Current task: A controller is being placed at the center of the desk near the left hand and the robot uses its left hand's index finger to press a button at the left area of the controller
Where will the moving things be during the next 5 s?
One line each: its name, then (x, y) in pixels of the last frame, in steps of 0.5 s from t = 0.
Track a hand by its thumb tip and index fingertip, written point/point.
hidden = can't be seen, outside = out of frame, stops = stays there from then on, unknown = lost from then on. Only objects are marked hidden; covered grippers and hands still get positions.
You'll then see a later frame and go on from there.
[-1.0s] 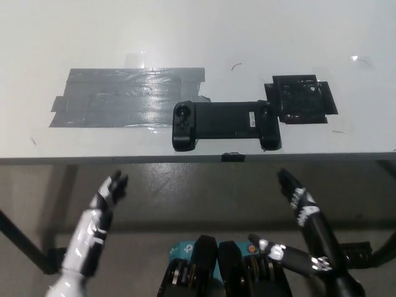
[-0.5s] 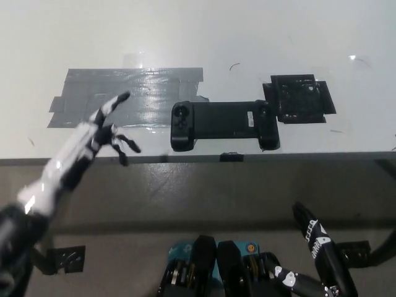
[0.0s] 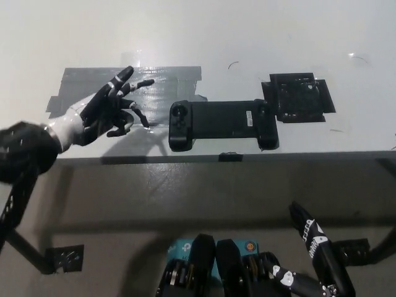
left robot hand: (131, 68)/(153, 82) (159, 88)/(174, 116) (172, 107)/(180, 134) (179, 98)/(186, 126) (178, 93)/(184, 121) (175, 91)/(180, 120) (175, 92)/(179, 120) (179, 95)/(182, 121) (180, 93)/(184, 120) (183, 96)/(185, 121) (191, 108)/(187, 121)
right robot hand: (264, 260)/(293, 202) (259, 249)/(288, 191) (258, 244)/(285, 186) (259, 238)/(283, 185) (259, 237)/(280, 186) (255, 237)/(276, 184) (252, 232)/(272, 181) (251, 232)/(271, 180) (251, 230)/(268, 179) (250, 229)/(267, 177) (249, 228)/(265, 175)

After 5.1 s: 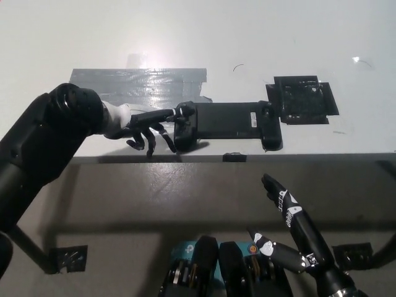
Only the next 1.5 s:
left robot hand: (192, 110)/(187, 121) (187, 106)/(184, 124) (184, 141)/(191, 165) (183, 205)/(189, 221)

